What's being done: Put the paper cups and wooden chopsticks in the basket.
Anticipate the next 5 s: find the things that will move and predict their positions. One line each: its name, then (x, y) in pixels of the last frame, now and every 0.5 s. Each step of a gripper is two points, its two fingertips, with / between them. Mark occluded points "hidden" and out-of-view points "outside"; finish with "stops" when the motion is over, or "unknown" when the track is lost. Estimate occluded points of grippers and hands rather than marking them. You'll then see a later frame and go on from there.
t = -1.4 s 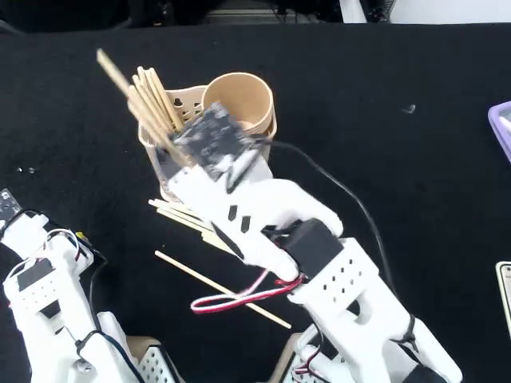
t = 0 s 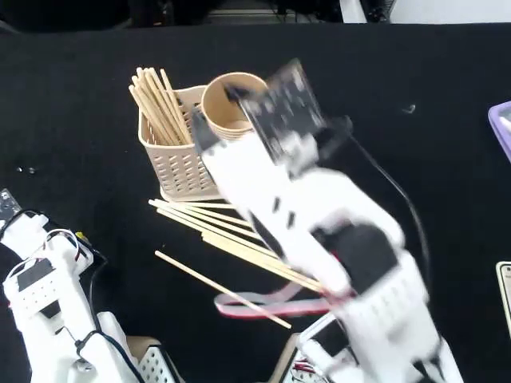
wooden chopstick: (216, 230) (212, 234) (207, 239) (199, 241) (196, 251) (195, 257) (198, 252) (201, 247) (202, 246) (198, 238) (174, 203)
wooden chopstick: (224, 239) (221, 243) (217, 247) (210, 250) (205, 261) (203, 267) (208, 258) (212, 255) (212, 255) (209, 248) (190, 215)
wooden chopstick: (270, 264) (264, 268) (259, 273) (250, 275) (244, 280) (233, 279) (213, 259) (213, 255) (214, 255) (210, 248) (191, 216)
wooden chopstick: (272, 262) (268, 267) (264, 272) (258, 276) (257, 285) (255, 290) (260, 286) (263, 282) (263, 285) stops
wooden chopstick: (271, 269) (266, 273) (261, 277) (253, 279) (254, 289) (255, 295) (260, 291) stops
right gripper: (193, 109)/(225, 86) (201, 166)/(225, 144) (208, 223)/(225, 203) (208, 257)/(219, 239) (205, 266)/(215, 249) (199, 269)/(208, 253) (196, 257)/(203, 247) (209, 257)/(215, 250) (209, 256)/(215, 249) (209, 251)/(215, 244) (206, 229)/(213, 222)

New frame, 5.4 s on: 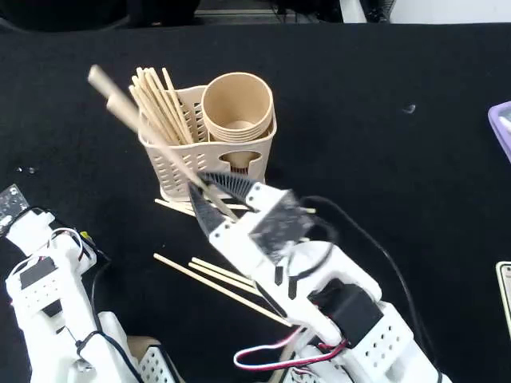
wooden chopstick: (158, 142) (162, 85) (150, 68) (158, 104) (168, 126) stops
wooden chopstick: (176, 160) (172, 104) (159, 87) (160, 121) (165, 141) stops
wooden chopstick: (177, 163) (173, 106) (160, 89) (161, 128) (167, 152) stops
wooden chopstick: (223, 224) (223, 224) (223, 224) (223, 224) (223, 224) (223, 224) (223, 224) (223, 224) (223, 224) (220, 231) (217, 237)
wooden chopstick: (239, 221) (239, 221) (239, 221) (239, 221) (239, 221) (239, 221) (239, 221) (239, 221) (239, 221) (236, 231) (234, 240)
right gripper: (188, 183)/(197, 173) (168, 108)/(181, 104) (154, 92)/(165, 87) (147, 98)/(165, 85) (195, 154)/(216, 138) (271, 231)/(292, 219) (267, 235)/(287, 221) (262, 237)/(280, 221) (250, 238)/(266, 221) (245, 245)/(253, 234) (243, 252)/(250, 243)

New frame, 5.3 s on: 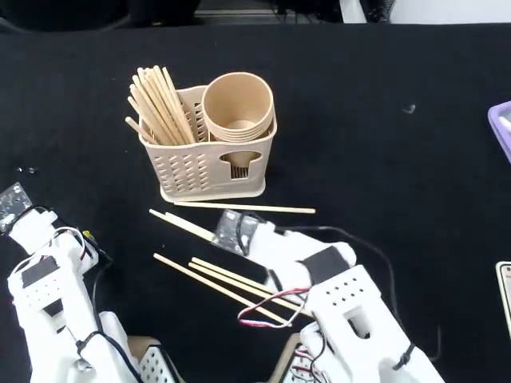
wooden chopstick: (216, 241) (216, 241) (204, 223) (192, 205) (177, 182) (143, 136) (140, 111) (138, 92) (148, 110) (159, 127) (164, 136)
wooden chopstick: (232, 245) (232, 244) (223, 230) (213, 214) (200, 194) (163, 147) (157, 122) (152, 101) (158, 114) (164, 126) (167, 132)
right gripper: (242, 255)/(249, 247) (214, 246)/(223, 235) (211, 233)/(219, 223) (209, 220)/(217, 211) (199, 201)/(207, 192) (142, 142)/(157, 130) (142, 124)/(157, 112) (146, 117)/(160, 104) (172, 182)/(184, 169) (198, 247)/(209, 234) (206, 269)/(216, 257)

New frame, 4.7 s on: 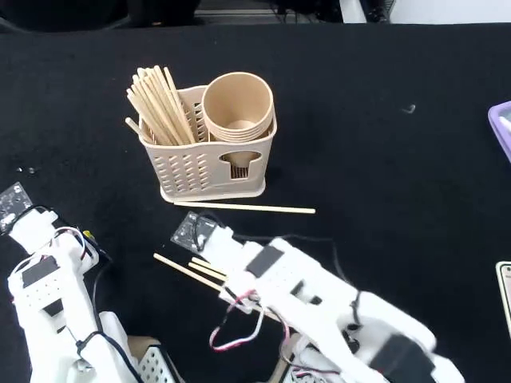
wooden chopstick: (263, 287) hidden hidden hidden (173, 103) (168, 106) (165, 135) stops
wooden chopstick: (260, 292) hidden hidden hidden (168, 108) (167, 106) (168, 128) stops
wooden chopstick: (244, 207) (244, 207) (244, 207) (244, 207) (244, 207) (244, 207) (244, 207) (244, 207) (242, 212) (241, 226) (240, 232)
right gripper: (210, 277)/(220, 264) (203, 262)/(212, 251) (197, 247)/(204, 237) (172, 171)/(184, 160) (151, 95)/(168, 82) (182, 108)/(197, 95) (257, 158)/(277, 146) (320, 196)/(341, 193) (300, 213)/(313, 210) (277, 237)/(289, 227) (262, 246)/(273, 236)

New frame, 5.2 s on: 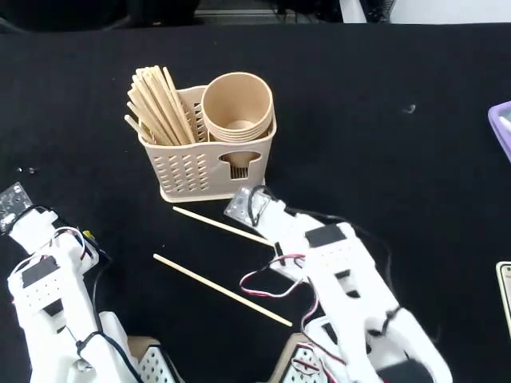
wooden chopstick: (240, 232) (240, 252) (232, 269) (225, 286) (217, 300) (219, 301) (218, 301) (217, 301) hidden hidden hidden
wooden chopstick: (223, 290) (223, 290) (221, 295) (219, 300) (216, 305) (218, 312) (217, 311) (217, 310) hidden hidden hidden
right gripper: (259, 246)/(268, 236) (255, 263)/(261, 255) (232, 276)/(236, 265) (208, 289)/(211, 274) (188, 300)/(192, 281) (187, 302)/(193, 280) (178, 296)/(184, 274) (181, 298)/(188, 277) (182, 296)/(189, 277) (181, 292)/(188, 276) (180, 287)/(187, 274)

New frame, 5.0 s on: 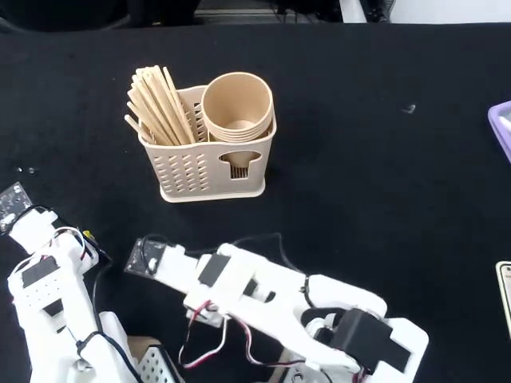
wooden chopstick: hidden (224, 294) (224, 294) (199, 208) (175, 122) (151, 60) (184, 120) stops
wooden chopstick: hidden (225, 298) (224, 297) (198, 210) (172, 124) (147, 61) (166, 148) stops
left gripper: (46, 229)/(53, 224) (46, 229)/(53, 224) (46, 229)/(53, 224) (46, 229)/(53, 224) (46, 229)/(53, 224) (46, 229)/(53, 224) (47, 229)/(53, 225) (55, 230)/(62, 227) (84, 234)/(91, 232) (106, 236)/(114, 236) (115, 238)/(123, 238)
right gripper: (180, 287)/(187, 274) (188, 283)/(193, 276) (187, 282)/(192, 275) (171, 201)/(180, 193) (156, 120)/(168, 111) (141, 65)/(156, 55) (172, 94)/(197, 74) (254, 192)/(265, 183) (305, 209)/(318, 206) (319, 230)/(331, 228) (340, 240)/(350, 240)

